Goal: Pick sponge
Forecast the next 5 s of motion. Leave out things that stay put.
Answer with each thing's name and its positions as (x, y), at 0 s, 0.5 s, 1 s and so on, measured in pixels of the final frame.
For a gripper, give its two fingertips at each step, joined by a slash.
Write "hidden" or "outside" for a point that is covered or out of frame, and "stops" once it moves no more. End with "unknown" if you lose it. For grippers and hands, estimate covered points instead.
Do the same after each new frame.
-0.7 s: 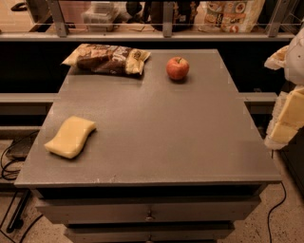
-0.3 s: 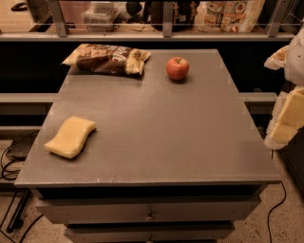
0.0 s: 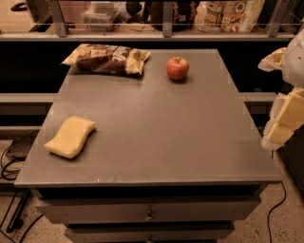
robot gripper: (260, 66)/(268, 146) (223, 72)/(236, 149) (201, 78)/(215, 152) (186, 84)/(199, 154) (162, 87)/(173, 156) (137, 88)/(147, 157) (123, 87)/(133, 155) (110, 91)/(119, 156) (96, 92)/(103, 154) (82, 94)/(88, 152) (67, 98)/(73, 154)

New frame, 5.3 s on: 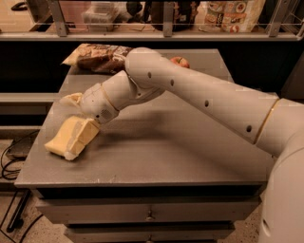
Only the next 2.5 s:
yellow sponge: (71, 137) (71, 136) (72, 135) (85, 117) (99, 99) (108, 86)
robot gripper: (61, 101)/(69, 157) (65, 107)/(71, 157) (69, 115)/(73, 152) (81, 98)/(87, 135) (93, 81)/(102, 117) (100, 69)/(112, 106)

